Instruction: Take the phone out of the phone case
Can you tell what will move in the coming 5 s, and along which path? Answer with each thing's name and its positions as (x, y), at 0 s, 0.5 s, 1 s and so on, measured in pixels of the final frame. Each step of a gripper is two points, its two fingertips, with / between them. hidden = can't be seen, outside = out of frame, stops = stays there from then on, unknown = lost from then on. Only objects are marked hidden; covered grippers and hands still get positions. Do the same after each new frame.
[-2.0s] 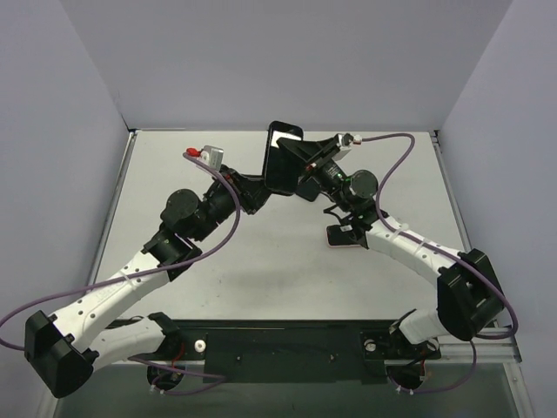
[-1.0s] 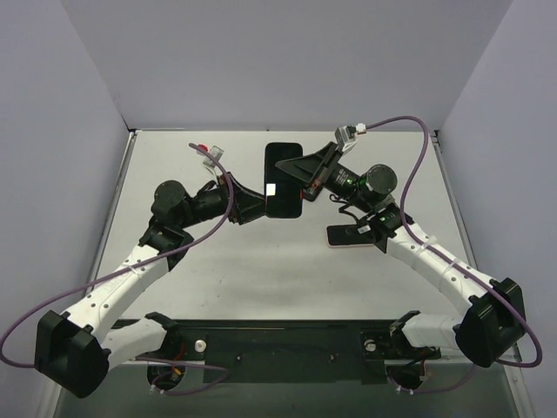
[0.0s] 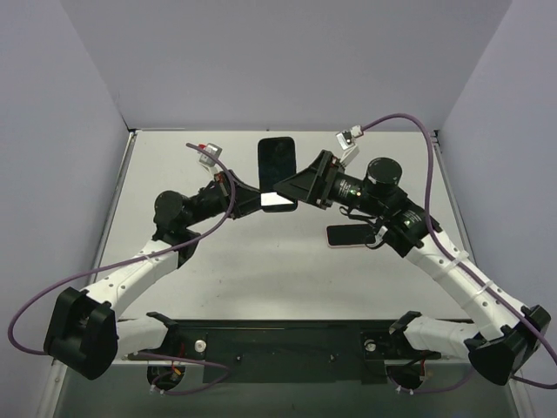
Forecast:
black smartphone: (278, 174) (279, 180) (281, 186) (282, 190) (283, 194) (284, 197) (291, 195) (306, 181) stops
black phone case: (278, 174) (279, 180) (281, 186) (282, 190) (283, 194) (284, 197) (291, 195) (306, 181) stops
robot's left gripper: (276, 196)/(276, 197) (266, 180)/(266, 180) (271, 194)/(271, 195) (278, 218)/(278, 219) (273, 218)/(273, 219) (273, 218)/(273, 219) (266, 208)/(271, 217) (249, 194)/(253, 196) (279, 205)/(275, 201) (285, 207)/(281, 203) (291, 208)/(287, 204)
robot's right gripper: (276, 186)/(288, 191) (291, 196)/(298, 202) (293, 174)/(308, 176) (282, 164)/(284, 166) (278, 163)/(277, 166) (279, 163)/(276, 167) (298, 158)/(297, 161) (316, 148)/(316, 152) stops

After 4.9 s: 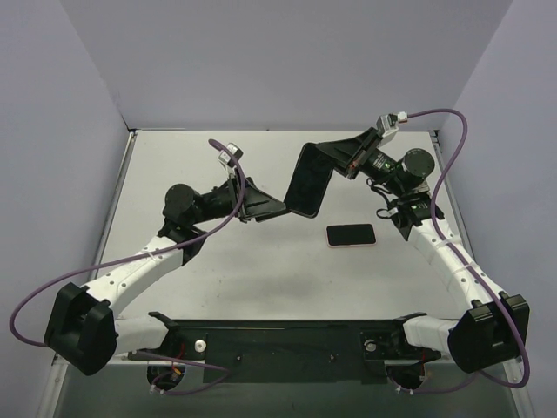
black smartphone: (309, 180) (306, 192) (281, 155) (279, 154) (282, 158) (283, 159) (272, 164) (263, 191) (262, 181) stops
black phone case: (309, 180) (306, 192) (281, 155) (279, 154) (282, 159) (317, 172) (385, 198) (384, 205) (383, 209) (392, 209) (406, 199)
robot's left gripper: (289, 208)/(286, 204) (300, 212)/(300, 211) (280, 175)/(280, 174) (280, 170)/(280, 169) (285, 176)/(284, 175) (293, 183)/(292, 182) (270, 175)/(271, 175) (260, 198)/(261, 198) (255, 186)/(260, 183) (237, 193)/(254, 186) (233, 177)/(252, 171)
robot's right gripper: (317, 146)/(316, 149) (306, 158)/(307, 160) (308, 183)/(314, 188) (290, 196)/(296, 199) (292, 187)/(296, 190) (326, 182)/(328, 184) (391, 213)/(394, 216) (389, 221)/(392, 223) (388, 226)/(391, 229) (393, 221)/(396, 225) (404, 194)/(418, 217)

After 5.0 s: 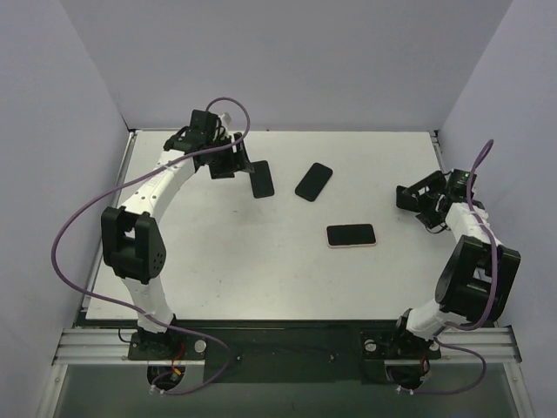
blue-edged phone in black case: (313, 181) (313, 181) (313, 181) (313, 181) (313, 181) (313, 181) (310, 198) (303, 214) (296, 224) (294, 213) (292, 210)
robot's left gripper: (233, 177)/(252, 171) (233, 189)/(253, 185) (239, 185)/(258, 182) (242, 180)/(259, 176) (242, 180)/(258, 174) (240, 175)/(255, 169) (234, 173)/(246, 164) (266, 225)/(275, 206) (273, 233)/(282, 213) (273, 225)/(282, 204) (283, 223)/(291, 201)
robot's right gripper: (405, 194)/(417, 216) (398, 194)/(421, 215) (303, 179)/(327, 195) (297, 179)/(323, 190) (299, 186)/(324, 195) (300, 188)/(321, 195) (299, 208)/(322, 209) (292, 224)/(314, 228) (287, 229)/(305, 238) (290, 211)/(300, 227) (287, 209)/(297, 225)

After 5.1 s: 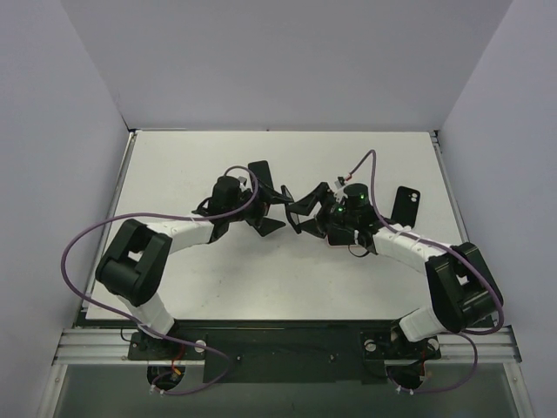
blue-edged phone in black case: (292, 210) (289, 218) (288, 240) (287, 262) (284, 264) (282, 224) (283, 208) (282, 202) (276, 206) (266, 217) (262, 228)
robot's left gripper: (284, 224)/(292, 201) (292, 220)/(293, 218) (293, 241)/(295, 242) (289, 272)/(289, 274) (288, 275)/(288, 277) (242, 208)/(252, 206) (266, 199)/(266, 191) (270, 184)/(269, 183) (268, 180)/(268, 179) (271, 204)/(271, 205) (270, 206)/(269, 207)
robot's right gripper: (287, 210)/(297, 225) (293, 229)/(302, 232) (306, 244)/(327, 236) (304, 265)/(308, 260) (296, 269)/(296, 268) (292, 227)/(294, 228) (295, 201)/(296, 202) (289, 208)/(290, 209) (282, 208)/(284, 209) (291, 246)/(294, 243) (280, 262)/(280, 260)

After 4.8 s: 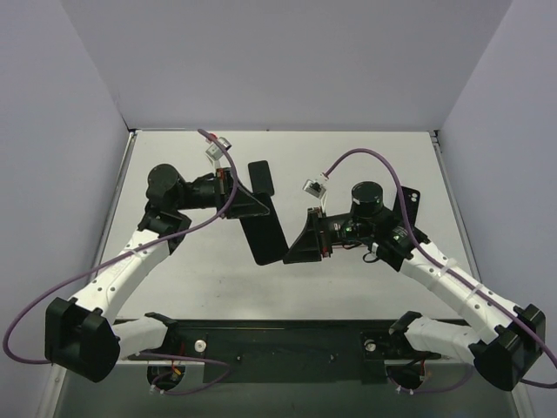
blue-edged phone in black case: (263, 228) (261, 229) (251, 226) (252, 229) (252, 227) (246, 211) (243, 197) (245, 192) (247, 191) (245, 200) (245, 200)
robot's left gripper: (270, 208)/(269, 209) (269, 207)/(268, 208) (265, 208)/(263, 209) (271, 213)/(268, 214) (279, 206)/(277, 206) (258, 190)/(256, 188) (243, 168)/(241, 166) (244, 166)/(243, 164) (248, 166)/(246, 164) (259, 176)/(257, 173) (255, 175)/(254, 173)
robot's right gripper: (284, 260)/(284, 258) (278, 266)/(278, 264) (267, 267)/(265, 262) (269, 272)/(267, 266) (269, 260)/(268, 253) (281, 210)/(302, 193) (256, 224)/(268, 219) (244, 222)/(248, 220) (244, 225)/(246, 223) (264, 214)/(266, 211) (266, 235)/(276, 227)

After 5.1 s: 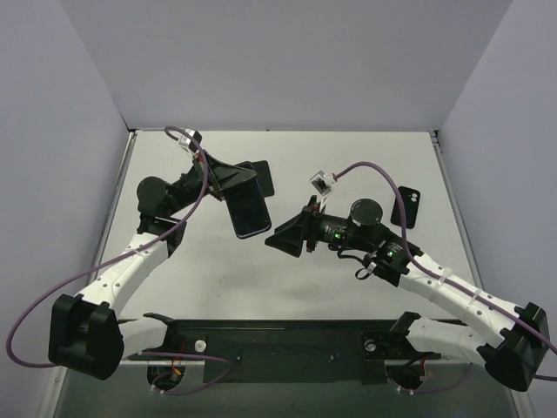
blue-edged phone in black case: (245, 200) (245, 200) (245, 198) (245, 204) (248, 209) (241, 199) (240, 198) (235, 196) (235, 197) (238, 191) (254, 176)
robot's left gripper: (257, 173)/(255, 171) (258, 174)/(257, 172) (259, 172)/(257, 171) (259, 175)/(256, 175) (267, 184)/(264, 183) (254, 171)/(252, 170) (247, 171)/(246, 169) (242, 169)/(241, 167) (244, 171)/(243, 169) (249, 184)/(246, 177) (246, 187)/(241, 183)
robot's right gripper: (266, 239)/(275, 230) (255, 235)/(256, 232) (256, 237)/(256, 232) (258, 243)/(258, 236) (259, 252)/(258, 245) (265, 238)/(280, 225) (272, 218)/(280, 220) (258, 214)/(260, 217) (240, 214)/(244, 217) (242, 208)/(242, 210) (259, 188)/(259, 190)

